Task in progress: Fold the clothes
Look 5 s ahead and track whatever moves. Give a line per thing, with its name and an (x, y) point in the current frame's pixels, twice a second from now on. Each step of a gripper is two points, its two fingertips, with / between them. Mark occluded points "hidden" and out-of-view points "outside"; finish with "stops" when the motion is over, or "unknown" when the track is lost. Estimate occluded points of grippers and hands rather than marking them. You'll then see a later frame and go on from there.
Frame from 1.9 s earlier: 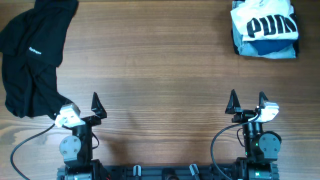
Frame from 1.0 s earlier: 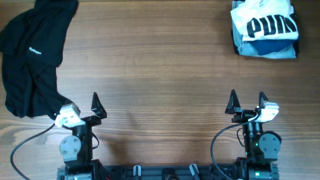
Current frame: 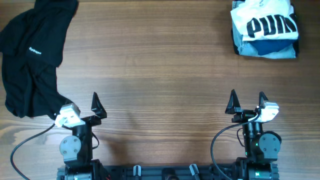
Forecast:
black t-shirt: (36, 59) (36, 59) (36, 59) (36, 59) (36, 59) (36, 59) (36, 59) (36, 59) (36, 59) (58, 49) (134, 57)
robot's left gripper: (70, 99)/(95, 93) (70, 99)/(95, 93) (70, 99)/(95, 93) (70, 99)/(95, 93) (72, 94)/(98, 91) (75, 96)/(100, 92) (75, 85)/(98, 77) (67, 53)/(91, 42) (32, 66)/(48, 53) (76, 48)/(76, 48) (158, 48)/(173, 46)
robot's right gripper: (234, 90)/(260, 92) (234, 90)/(260, 92) (234, 90)/(260, 92) (234, 90)/(260, 92) (228, 90)/(254, 87) (221, 93)/(249, 85) (215, 64)/(239, 54) (212, 35)/(232, 29) (211, 39)/(228, 35) (210, 36)/(224, 32) (212, 27)/(228, 23)

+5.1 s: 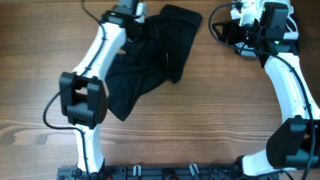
black t-shirt: (149, 59) (149, 59) (149, 59) (128, 60) (120, 63) (123, 52) (123, 45) (124, 45) (128, 45) (123, 39) (126, 38)
robot's left gripper: (144, 38)/(161, 34) (116, 40)/(133, 34) (121, 41)/(128, 40) (102, 18)/(102, 18) (116, 12)/(116, 12) outside outside outside outside outside outside
robot's right gripper: (214, 26)/(229, 22) (200, 33)/(216, 30) (200, 35)/(216, 32) (200, 36)/(215, 35) (151, 45)/(164, 39) (170, 33)/(182, 31) (147, 38)/(160, 31) (143, 47)/(153, 41) (157, 51)/(172, 44) (138, 50)/(153, 41) (135, 40)/(145, 33)

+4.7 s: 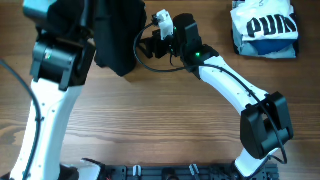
black t-shirt: (117, 35) (132, 40) (146, 45) (156, 58) (158, 69) (157, 62) (157, 62) (150, 60) (135, 58) (125, 59) (125, 58)
robot's left gripper: outside outside outside (39, 17)/(39, 17) (104, 1)/(105, 1) (85, 38)/(111, 35) (99, 101)/(120, 94) (115, 101)/(115, 101) (50, 72)/(63, 62) (105, 78)/(127, 73) (124, 108)/(140, 105)
robot's right gripper: (137, 42)/(153, 33) (138, 48)/(139, 48) (207, 17)/(207, 17) (262, 35)/(263, 35) (207, 5)/(208, 4) (198, 34)/(221, 35) (190, 62)/(211, 64) (186, 77)/(204, 78) (184, 64)/(203, 64) (194, 56)/(212, 57) (192, 50)/(209, 50)

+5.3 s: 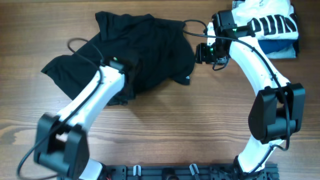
black t-shirt: (125, 57) (127, 58) (126, 58) (125, 58) (125, 58) (125, 58) (125, 51) (148, 45) (154, 43) (159, 44) (161, 66)
robot's left gripper: (118, 103)/(118, 103) (107, 71)/(108, 70) (109, 69)/(128, 68) (118, 69)/(130, 70) (115, 69)/(115, 69) (89, 79)/(89, 79) (72, 57)/(72, 57) (22, 35)/(22, 35) outside (80, 39)/(80, 39) (88, 96)/(88, 96)
robot's right gripper: (195, 59)/(208, 60) (196, 58)/(209, 58) (195, 53)/(209, 53) (194, 50)/(208, 50) (194, 61)/(208, 62) (171, 91)/(182, 88) (210, 42)/(210, 42) (263, 18)/(263, 17) outside (228, 18)/(229, 18) (238, 72)/(238, 72)

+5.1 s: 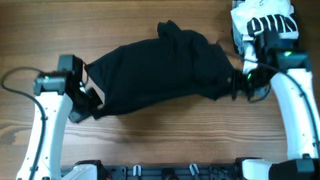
black t-shirt: (161, 72) (158, 76) (158, 76) (159, 76) (156, 74) (150, 70) (144, 67) (144, 68) (144, 69) stops
robot's left gripper: (94, 111)/(94, 111) (103, 116)/(103, 116) (95, 114)/(106, 104) (78, 73)/(97, 60) (91, 67)/(101, 61) (75, 41)/(75, 41) (89, 41)/(89, 41) (90, 42)/(90, 42) (83, 51)/(83, 51) stops
robot's right gripper: (233, 90)/(234, 90) (222, 84)/(223, 84) (206, 73)/(218, 75) (192, 21)/(211, 17) (177, 19)/(191, 14) (180, 18)/(192, 14) (172, 27)/(179, 26) (178, 36)/(179, 36) (180, 68)/(189, 67) (165, 38)/(175, 34) (171, 36)/(171, 36)

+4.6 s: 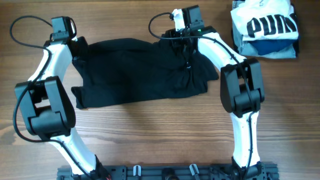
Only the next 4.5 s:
black t-shirt: (144, 70) (144, 71) (144, 73) (144, 74) (144, 74) (136, 72) (137, 71) (147, 71) (149, 71) (143, 71)
robot's left gripper: (81, 50)/(82, 50) (80, 47)/(81, 47) (66, 39)/(66, 39) (67, 72)/(82, 66) (73, 78)/(94, 72) (84, 78)/(84, 78) (98, 66)/(99, 66) (117, 63)/(139, 64) (123, 41)/(147, 41) (106, 35)/(133, 35)
robot's right gripper: (165, 37)/(176, 34) (170, 26)/(170, 26) (185, 18)/(186, 18) (188, 66)/(205, 64) (185, 54)/(203, 51) (186, 49)/(192, 49) (184, 51)/(187, 51) (184, 52)/(191, 51) (186, 66)/(205, 66) (170, 76)/(176, 76)

